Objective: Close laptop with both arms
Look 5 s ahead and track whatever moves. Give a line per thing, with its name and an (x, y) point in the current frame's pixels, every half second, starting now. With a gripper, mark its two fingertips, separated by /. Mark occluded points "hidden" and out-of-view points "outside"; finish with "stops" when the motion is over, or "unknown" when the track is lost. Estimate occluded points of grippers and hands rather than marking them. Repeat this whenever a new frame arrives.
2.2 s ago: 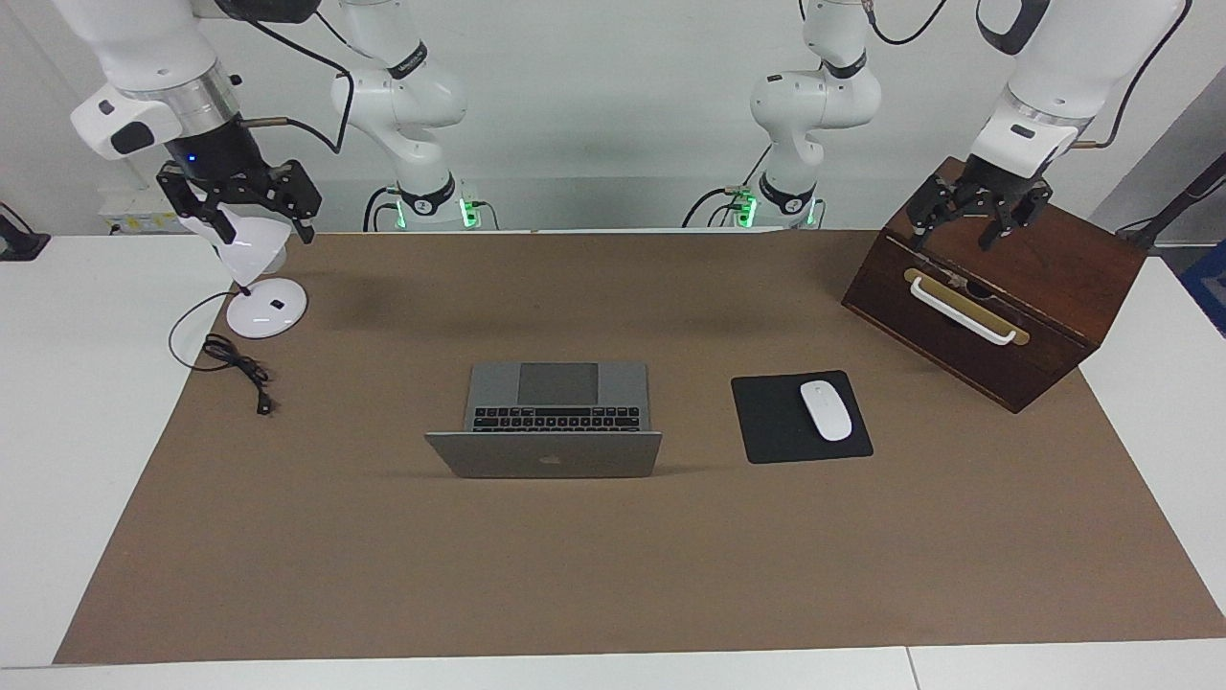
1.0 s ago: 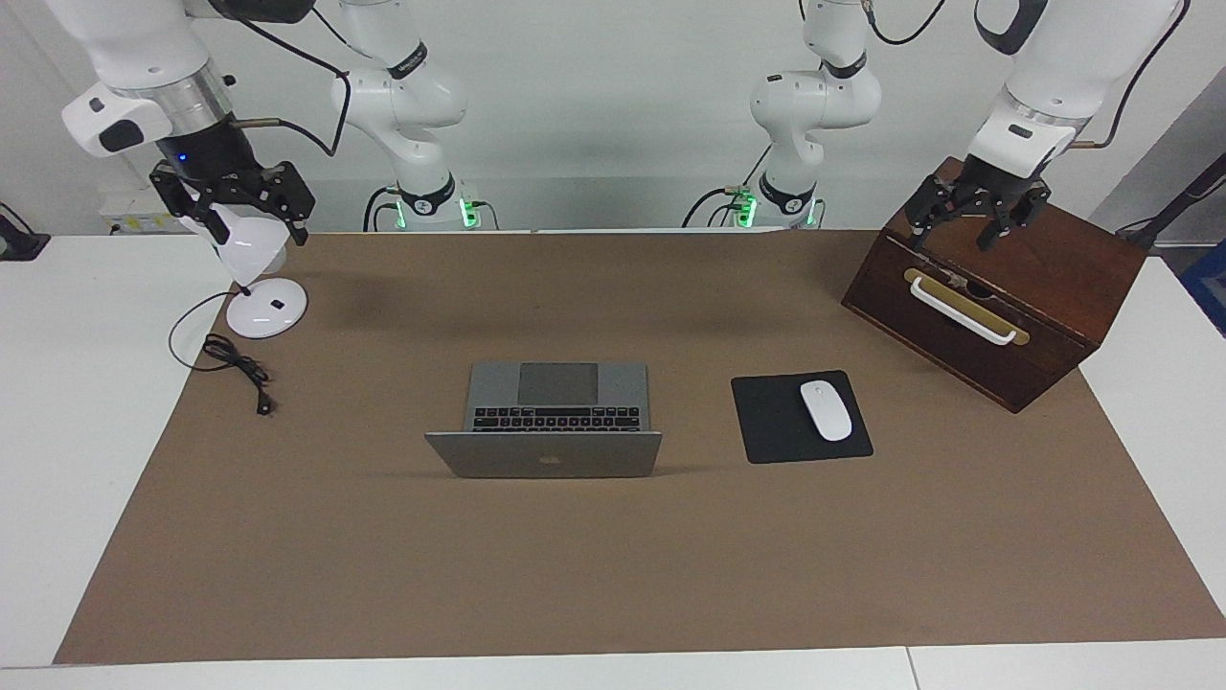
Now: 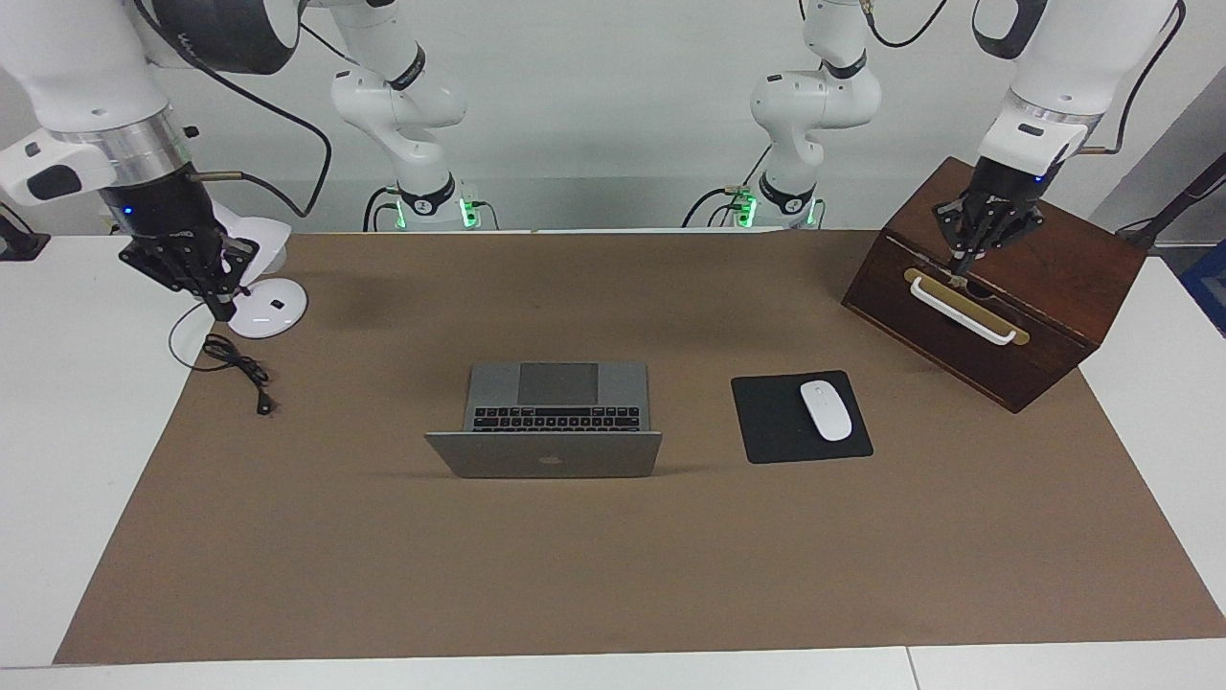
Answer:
robot's left gripper: (959, 269)/(960, 269) (968, 286)/(969, 286) (898, 316)/(899, 316) (813, 323)/(813, 323) (732, 327)/(733, 327) (668, 356)/(668, 356) (643, 367)/(644, 368) (639, 378)/(640, 378) stops
robot's right gripper: (225, 316)/(226, 316) (212, 360)/(213, 360) (258, 440)/(259, 440) (377, 479)/(377, 479) (487, 454)/(487, 454) (521, 462)/(522, 462) (527, 461)/(528, 461) (528, 463)/(529, 463) (532, 457)/(533, 457) (537, 455)/(537, 456) (551, 432)/(551, 432)

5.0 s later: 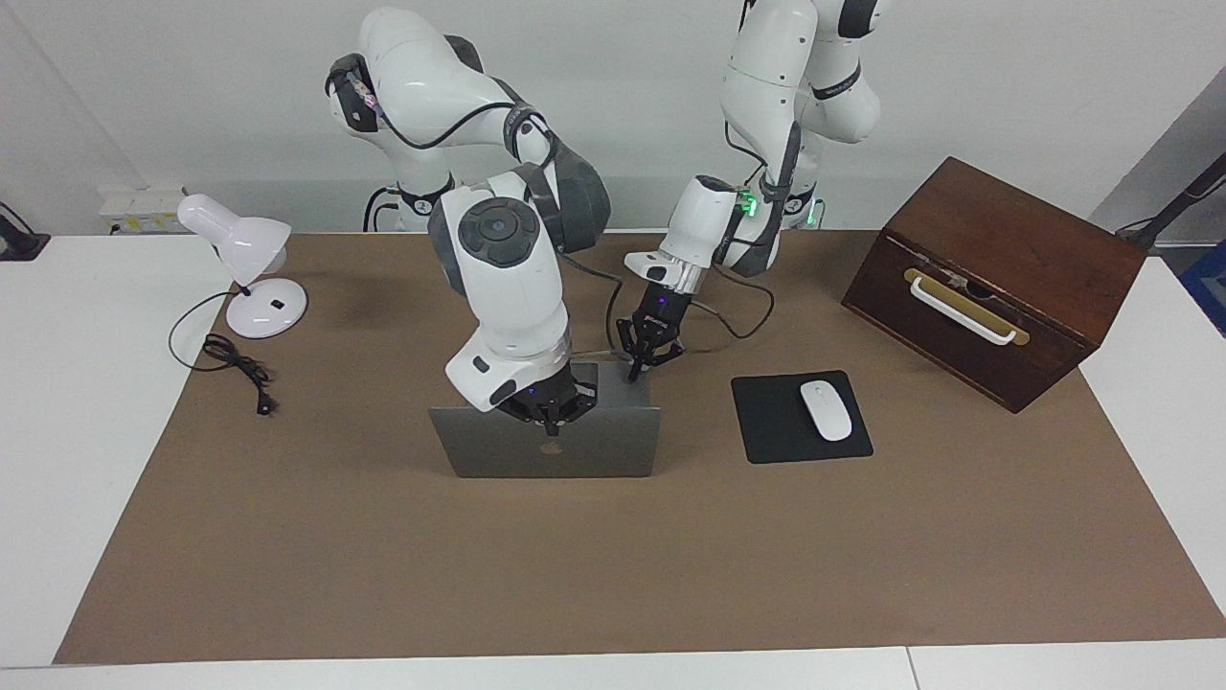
robot's right gripper: (552, 430)/(553, 430) (562, 411)/(563, 411) (553, 406)/(554, 406) (549, 417)/(550, 417) (548, 421)/(548, 421) (548, 426)/(548, 426) stops

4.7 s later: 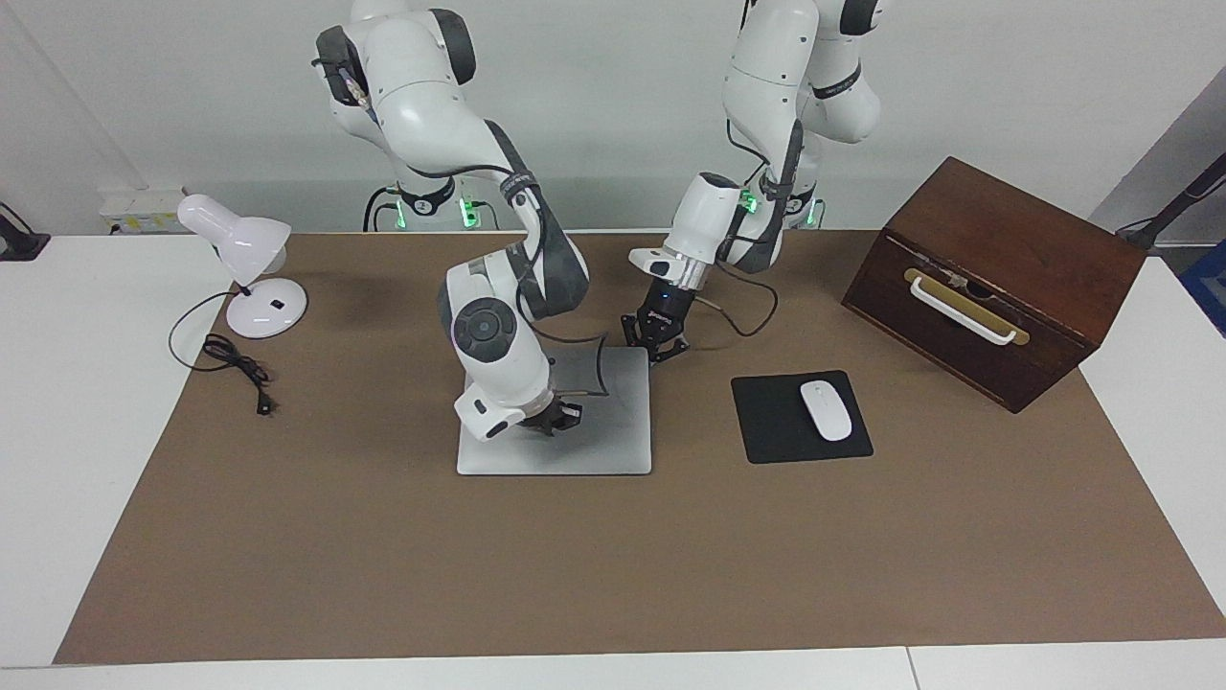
robot's left gripper: (637, 378)/(637, 378) (637, 378)/(637, 378) (637, 378)/(637, 378) (648, 381)/(648, 381) (667, 371)/(667, 371) (716, 340)/(716, 340) (825, 309)/(825, 309) (885, 281)/(928, 290) (920, 259)/(980, 263) (943, 249)/(1006, 250) (932, 244)/(994, 242)
robot's right gripper: (550, 431)/(550, 431) (551, 429)/(551, 429) (530, 431)/(530, 431) (437, 435)/(463, 437) (304, 410)/(377, 417) (278, 336)/(355, 342) (277, 271)/(353, 277) (238, 267)/(312, 275) (194, 270)/(267, 281) (189, 271)/(264, 280) (213, 267)/(285, 273)

